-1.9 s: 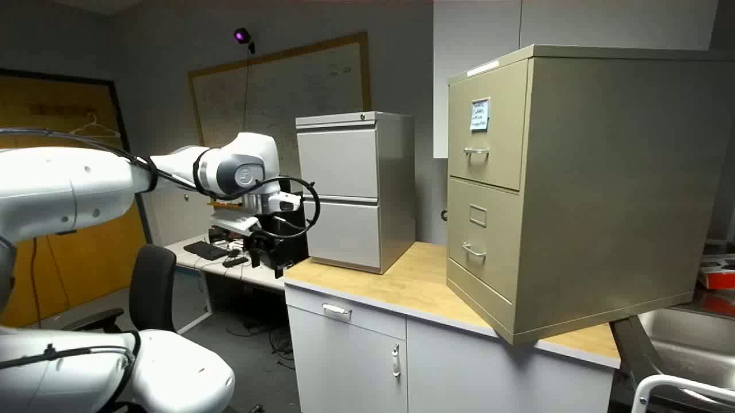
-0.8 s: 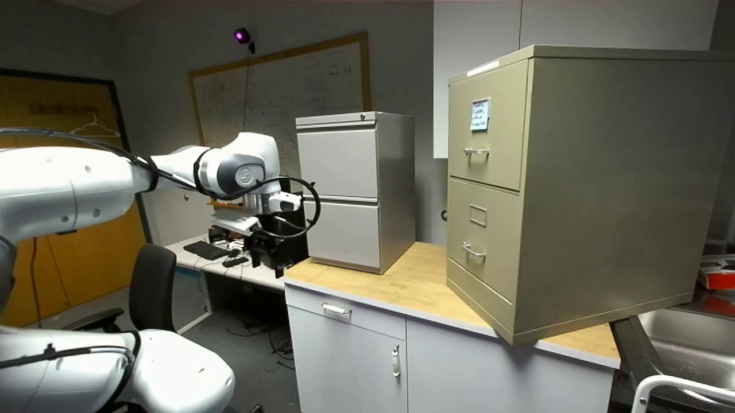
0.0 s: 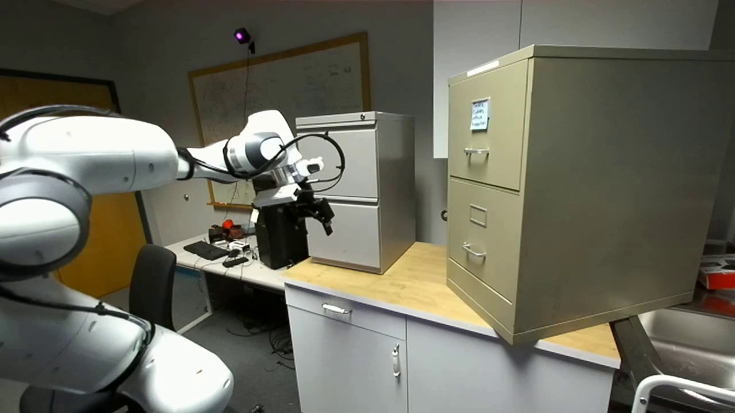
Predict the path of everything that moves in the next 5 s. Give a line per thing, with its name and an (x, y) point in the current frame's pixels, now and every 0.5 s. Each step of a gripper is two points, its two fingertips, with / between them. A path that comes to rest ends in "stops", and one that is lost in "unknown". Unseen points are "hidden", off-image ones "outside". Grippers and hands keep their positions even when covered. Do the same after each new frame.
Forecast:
gripper: (330, 234)/(307, 236) (381, 215)/(357, 221) (434, 206)/(409, 216) (447, 210)/(422, 218) (460, 222)/(434, 230) (474, 238)/(447, 244) (470, 236)/(444, 240) stops

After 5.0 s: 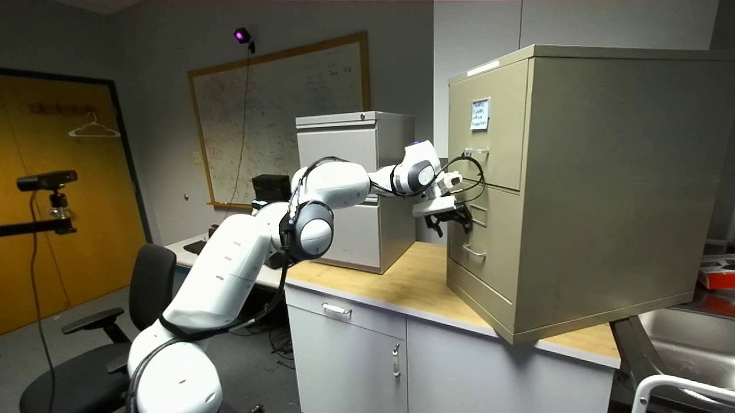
gripper: (468, 233)/(444, 236) (469, 233)/(444, 237) (471, 234)/(446, 238) (476, 237)/(450, 239) (474, 237)/(449, 239) (470, 250)/(446, 251) (470, 250)/(449, 250) (470, 250)/(462, 250) stops

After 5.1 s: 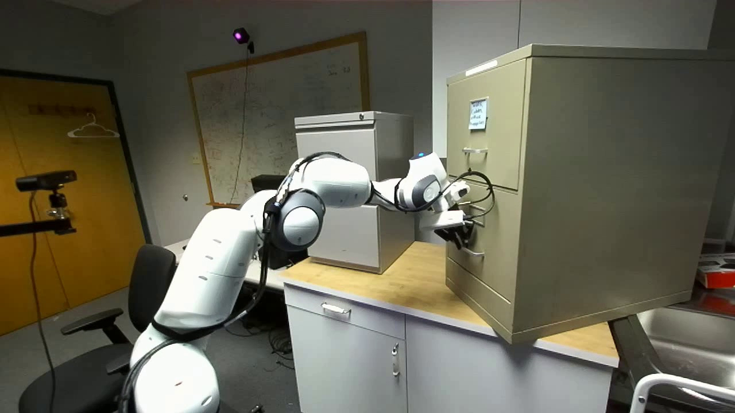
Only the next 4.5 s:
beige filing cabinet drawer: (482, 237) (476, 240) (468, 245) (460, 248) (450, 252) (442, 254) (438, 255) stops
gripper: (467, 248)/(461, 248) (457, 249)/(451, 250) (437, 252)/(430, 253) (419, 255)/(413, 255) (397, 258)/(391, 259) (377, 261)/(372, 262) (369, 263)/(356, 263) (362, 264)/(341, 265) (363, 263)/(340, 266) (362, 248)/(340, 254)

